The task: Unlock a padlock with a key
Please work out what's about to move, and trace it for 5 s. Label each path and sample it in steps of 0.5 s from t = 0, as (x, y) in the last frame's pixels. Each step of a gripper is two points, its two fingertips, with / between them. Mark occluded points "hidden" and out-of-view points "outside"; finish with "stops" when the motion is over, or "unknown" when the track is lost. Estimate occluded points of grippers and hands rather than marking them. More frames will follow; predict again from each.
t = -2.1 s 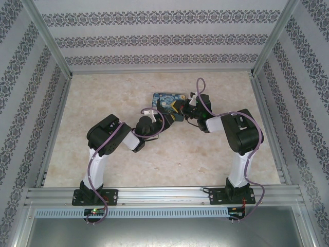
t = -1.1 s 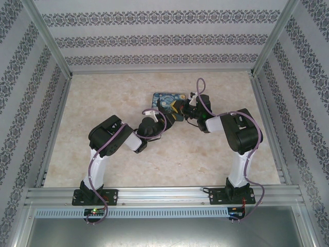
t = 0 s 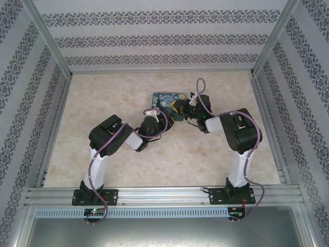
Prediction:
Starry Night tin box: (169, 107) (169, 107) (168, 109) (167, 111) (167, 114) stops
robot's left gripper: (172, 120)/(174, 118) (172, 119)/(173, 119) (168, 121)/(169, 121) (166, 124)/(166, 124) (167, 127)/(168, 127) stops
robot's right gripper: (171, 103)/(172, 103) (171, 103)/(172, 103) (174, 104)/(174, 104) (180, 131)/(180, 131) (176, 139)/(176, 139) (175, 137)/(176, 137) (175, 133)/(175, 134) (173, 133)/(173, 133) (172, 130)/(172, 130) stops

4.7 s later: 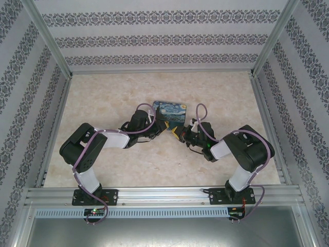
Starry Night tin box: (169, 115) (169, 115) (169, 113) (169, 111) (168, 110) (166, 109) (166, 109) (169, 110) (170, 109) (171, 108) (173, 110)
robot's left gripper: (169, 126)/(169, 126) (169, 126)/(169, 125) (171, 123)/(171, 123) (171, 122)/(171, 122) (170, 120)/(170, 120) (170, 119)/(170, 119) (170, 119)/(170, 118) (171, 120)/(172, 119) (172, 120)/(172, 119) (173, 117)/(173, 117) (173, 117)/(174, 116)
robot's right gripper: (172, 129)/(172, 130) (172, 129)/(172, 129) (175, 125)/(175, 125) (175, 123)/(175, 124) (173, 121)/(173, 122) (173, 120)/(173, 121) (173, 120)/(173, 120) (175, 121)/(175, 121) (175, 121)/(175, 121) (176, 119)/(176, 119) (177, 118)/(177, 118)

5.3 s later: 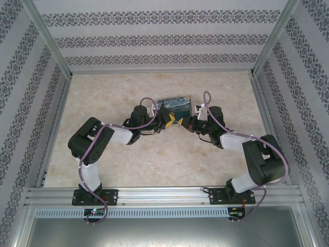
Starry Night tin box: (174, 111) (173, 109) (172, 106) (171, 106) (170, 106) (169, 105) (169, 104) (171, 110) (173, 113) (174, 114) (175, 115)
robot's left gripper: (175, 119)/(175, 119) (174, 118)/(174, 117) (173, 114)/(173, 114) (173, 115)/(173, 114) (174, 117)/(174, 116) (172, 114)/(173, 114) (172, 114)/(172, 114) (174, 122)/(174, 121) (175, 126)/(175, 126) stops
robot's right gripper: (179, 121)/(179, 121) (177, 119)/(177, 119) (176, 116)/(176, 116) (177, 114)/(177, 114) (177, 114)/(177, 114) (174, 112)/(174, 112) (174, 111)/(174, 112) (173, 115)/(175, 122) (178, 126)/(183, 132) (176, 131)/(181, 130) (176, 133)/(181, 131)

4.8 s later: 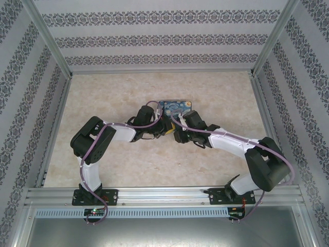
Starry Night tin box: (175, 115) (176, 115) (174, 116) (173, 116) (171, 117) (168, 115) (167, 114) (166, 112) stops
small blue padlock with key: hidden hidden hidden hidden hidden (173, 132) (172, 130) (169, 128) (168, 127) stops
robot's left gripper: (175, 128)/(175, 128) (175, 128)/(176, 128) (174, 127)/(175, 127) (174, 128)/(174, 127) (170, 131)/(171, 130) (167, 134)/(173, 130) (160, 126)/(169, 120) (149, 119)/(159, 112) stops
robot's right gripper: (175, 134)/(181, 133) (175, 132)/(180, 130) (176, 131)/(177, 130) (171, 131)/(178, 129) (171, 129)/(180, 130) (172, 121)/(180, 124) (173, 121)/(179, 124) (174, 127)/(179, 129) (168, 125)/(173, 126) (166, 126)/(170, 127) (167, 126)/(168, 126)

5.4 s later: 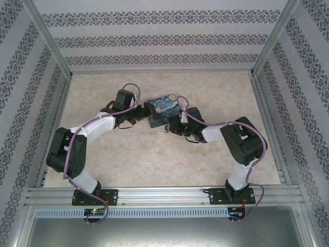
Starry Night tin box: (164, 111) (167, 112) (168, 112) (169, 111) (168, 110) (167, 109) (167, 108) (157, 106) (149, 105) (147, 105) (145, 104)
small blue padlock with key: (167, 127) (170, 128) (172, 127) (174, 125) (175, 123) (174, 121) (174, 121) (174, 121) (180, 122) (191, 122) (201, 122)
robot's left gripper: (145, 116)/(156, 110) (143, 115)/(158, 113) (144, 115)/(160, 116) (145, 115)/(161, 116) (147, 115)/(162, 116) (150, 113)/(165, 114) (150, 113)/(165, 114) (145, 111)/(161, 113) (130, 109)/(147, 108) (129, 109)/(146, 109) (115, 110)/(133, 108)
robot's right gripper: (169, 126)/(169, 127) (172, 127)/(172, 127) (173, 126)/(173, 127) (177, 124)/(177, 124) (177, 121)/(177, 121) (184, 111)/(184, 111) (185, 119)/(186, 120) (173, 107)/(173, 108) (159, 108)/(159, 108) (177, 120)/(178, 120) (199, 104)/(211, 112)

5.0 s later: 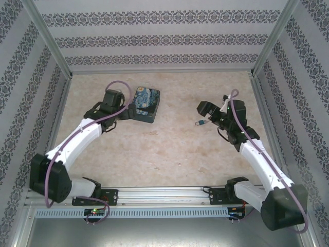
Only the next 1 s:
robot's left gripper: (114, 110)/(133, 108) (90, 111)/(110, 108) (97, 121)/(114, 121)
robot's right gripper: (200, 104)/(212, 111) (226, 102)/(243, 111) (225, 114)/(243, 119)

